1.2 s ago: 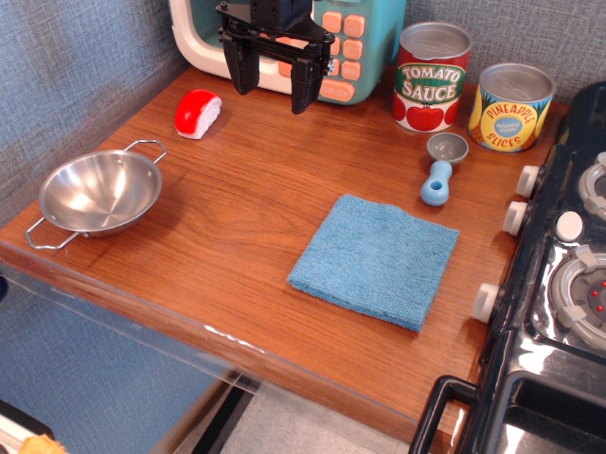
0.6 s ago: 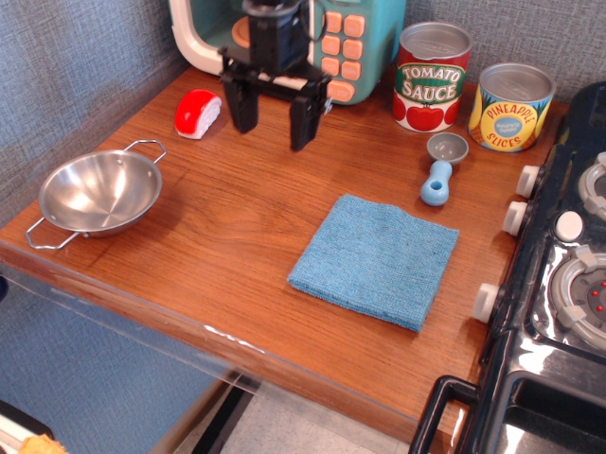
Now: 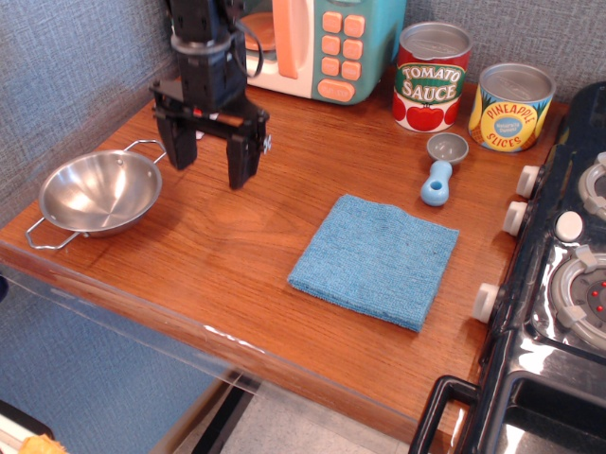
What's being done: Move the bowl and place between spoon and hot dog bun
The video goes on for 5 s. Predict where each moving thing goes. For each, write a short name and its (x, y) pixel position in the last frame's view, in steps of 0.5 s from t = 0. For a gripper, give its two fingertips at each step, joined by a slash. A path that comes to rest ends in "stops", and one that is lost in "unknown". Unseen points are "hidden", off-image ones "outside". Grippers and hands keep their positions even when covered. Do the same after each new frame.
silver two-handled metal bowl: (100, 193) (100, 193) (100, 193) (101, 193) (100, 193) (94, 193) (88, 193) (201, 164) (268, 145) (284, 142) (287, 145)
black robot gripper: (183, 167)/(237, 186) (160, 191)/(217, 214) (136, 200)/(194, 219) (120, 209)/(174, 225) (125, 215)/(163, 229) (123, 205)/(150, 217) (120, 196)/(136, 205) (236, 168)/(251, 177) (302, 150)/(317, 158) (314, 156)/(336, 165) (307, 165)/(351, 173)

